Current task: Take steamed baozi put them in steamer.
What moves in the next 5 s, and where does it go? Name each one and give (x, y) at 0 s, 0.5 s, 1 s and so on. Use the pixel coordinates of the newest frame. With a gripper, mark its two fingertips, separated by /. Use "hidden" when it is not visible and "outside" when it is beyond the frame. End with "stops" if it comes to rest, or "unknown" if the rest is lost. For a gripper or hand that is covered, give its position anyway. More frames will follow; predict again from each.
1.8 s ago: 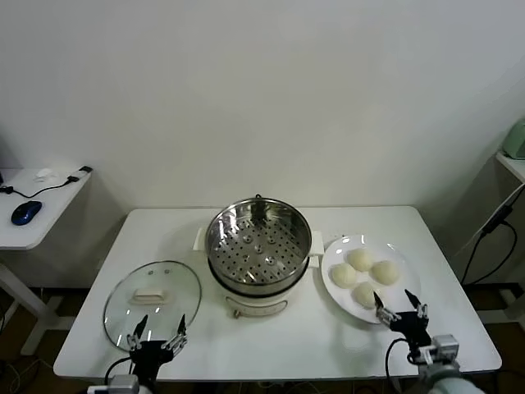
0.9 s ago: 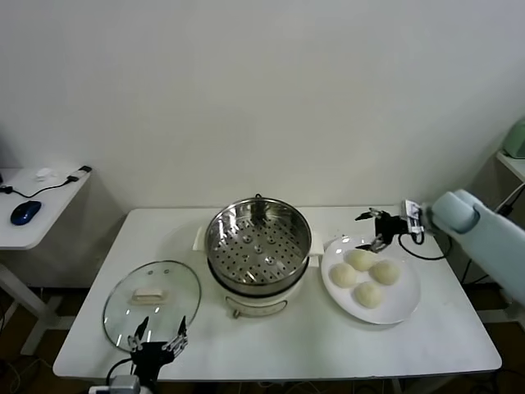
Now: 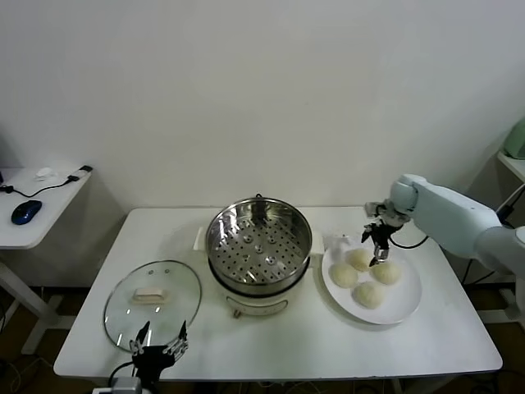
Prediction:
white baozi: (360, 259) (361, 253) (347, 228) (307, 204) (270, 221) (261, 227) stops
robot's right gripper: (363, 245)/(369, 268) (363, 248)/(367, 267) (351, 207)/(358, 227) (280, 200)/(304, 215) (255, 219)/(279, 226) (251, 223)/(274, 229) (247, 213)/(275, 222) (326, 178)/(351, 198) (364, 236)/(375, 264) (355, 253)/(359, 279) (346, 259)/(349, 283)

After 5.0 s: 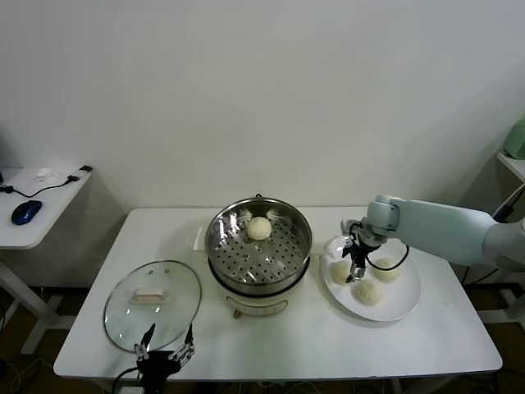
white baozi: (342, 273) (342, 268) (320, 213) (262, 220) (236, 239) (232, 244) stops
white baozi: (368, 291) (368, 291) (368, 291) (368, 291) (368, 291) (368, 291) (368, 291) (368, 291) (368, 291) (368, 291) (363, 258)
robot's right gripper: (346, 259)/(349, 283) (346, 254)/(349, 273) (323, 195)/(326, 214) (255, 212)/(257, 233) (236, 231)/(237, 251) (236, 224)/(237, 251) (317, 215)/(324, 243) (370, 257)/(378, 285) (370, 273)/(375, 301) (369, 280)/(373, 301) (359, 242)/(366, 261)

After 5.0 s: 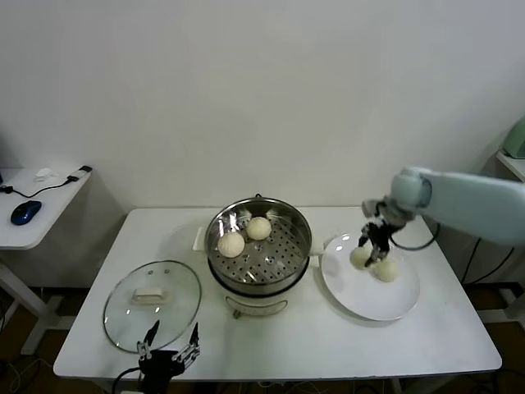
white baozi: (363, 258) (297, 213) (269, 254) (257, 271) stops
white baozi: (386, 270) (386, 270) (386, 270) (386, 270) (386, 270) (386, 270) (384, 267) (377, 250) (371, 233) (334, 211) (291, 229)
robot's right gripper: (359, 242)/(366, 261) (287, 209)/(306, 224) (253, 261)/(277, 267) (241, 266)/(273, 272) (295, 207)/(324, 223) (384, 226)/(398, 253) (394, 250)/(401, 276) (387, 258)/(392, 283) (386, 253)/(390, 272) (335, 197)/(339, 218) (289, 222)/(293, 243)

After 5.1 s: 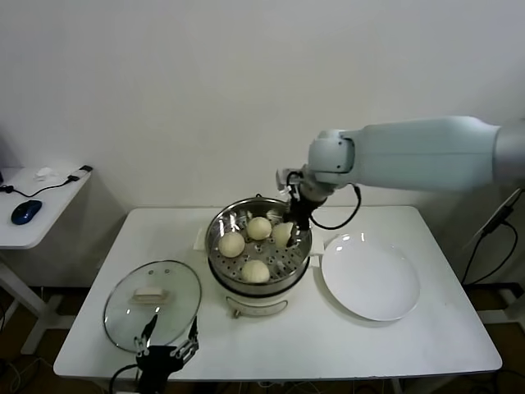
white baozi: (285, 235) (282, 245) stops
robot's left gripper: (156, 317)/(194, 317) (153, 315)/(192, 315) (152, 314)/(191, 314) (151, 310)/(189, 311) (142, 302)/(181, 302) (128, 302)/(168, 305) (116, 300)/(146, 311) (136, 292)/(148, 307) (138, 278)/(146, 293) (142, 281)/(146, 290) (139, 282)/(139, 284)
robot's right gripper: (287, 226)/(291, 248) (284, 235)/(287, 256) (281, 228)/(285, 256) (282, 158)/(273, 185) (343, 155)/(320, 173) (392, 233)/(364, 239) (406, 294)/(376, 294) (404, 313)/(373, 312) (405, 311)/(373, 311) (404, 305)/(371, 306) (404, 300)/(372, 301)

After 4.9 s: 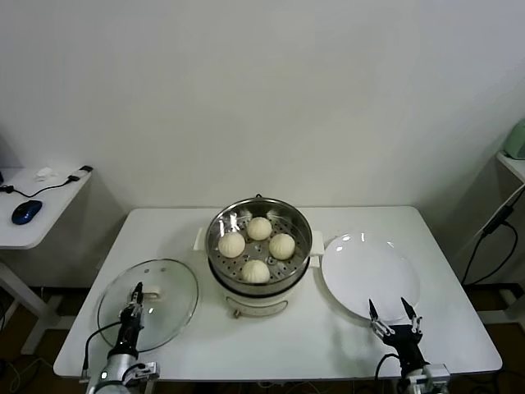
glass lid with white handle: (148, 305) (169, 278) (189, 250) (222, 238) (257, 237) (258, 240) stops
robot's left gripper: (140, 284)/(141, 286) (116, 256)/(117, 258) (144, 216)/(146, 219) (217, 210)/(218, 212) (244, 210)/(245, 212) (251, 215)/(252, 217) (251, 217)/(251, 219) (254, 213)/(256, 226) (225, 214)/(241, 237) (145, 245)/(181, 258) (136, 285)/(172, 290)
robot's right gripper: (404, 301)/(371, 302) (408, 297)/(375, 298) (402, 290)/(369, 293) (400, 289)/(368, 293) (409, 297)/(376, 301) (412, 301)/(379, 303) (411, 301)/(378, 303) (413, 301)/(380, 302) (410, 298)/(377, 299) (403, 298)/(370, 300) (400, 298)/(367, 300)

